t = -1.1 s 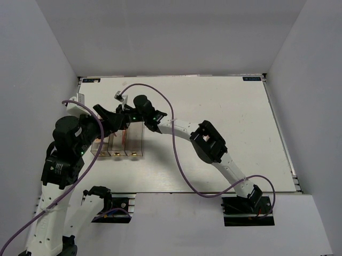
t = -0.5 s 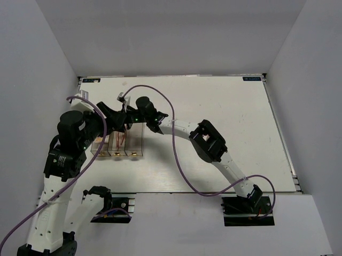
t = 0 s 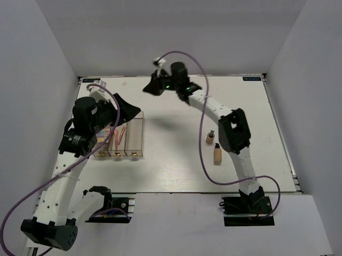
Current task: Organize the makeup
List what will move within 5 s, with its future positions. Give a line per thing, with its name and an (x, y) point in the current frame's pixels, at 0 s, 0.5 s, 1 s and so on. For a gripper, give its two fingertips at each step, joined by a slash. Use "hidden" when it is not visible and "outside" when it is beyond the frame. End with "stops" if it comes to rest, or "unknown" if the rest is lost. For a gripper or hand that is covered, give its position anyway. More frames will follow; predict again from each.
small round foundation bottle: (210, 137) (210, 137) (210, 137) (210, 137) (210, 137) (210, 137) hidden (135, 127) stops
robot's left gripper: (129, 113)/(140, 109) (168, 123)/(179, 121) (197, 130)/(211, 134) (207, 131)/(222, 138) (205, 135)/(216, 141) (207, 136)/(213, 139) (168, 106)/(176, 107) (131, 125)/(138, 124) (127, 123)/(137, 122) (130, 114)/(142, 112) (134, 111)/(147, 108)
robot's right gripper: (144, 90)/(145, 89) (205, 88)/(217, 83) (234, 102)/(242, 102) (235, 105)/(242, 105) (235, 106)/(242, 106) (233, 108)/(243, 108) (231, 117)/(242, 114) (222, 128)/(231, 124) (220, 133)/(230, 128) (219, 139)/(229, 135) (214, 156)/(225, 153)

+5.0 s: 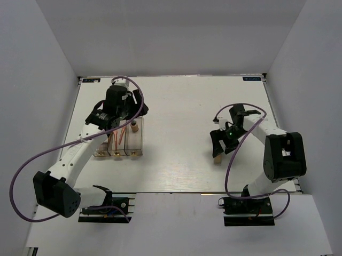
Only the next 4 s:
rectangular foundation bottle with black cap: (217, 154) (216, 151) (209, 145) (156, 129) (136, 132) (130, 140) (131, 143) stops
robot's left gripper: (134, 111)/(147, 108) (129, 114)/(142, 110) (125, 114)/(137, 110) (125, 110)/(137, 105) (124, 109)/(136, 105) (124, 109)/(136, 105) (125, 109)/(137, 105) (133, 113)/(146, 109) (143, 118)/(156, 114)
robot's right gripper: (214, 156)/(225, 153) (213, 157)/(224, 155) (206, 145)/(211, 143) (150, 132)/(152, 129) (128, 134)/(130, 131) (126, 143)/(129, 137) (129, 138)/(133, 127) (172, 108)/(183, 98) (197, 114)/(211, 103)

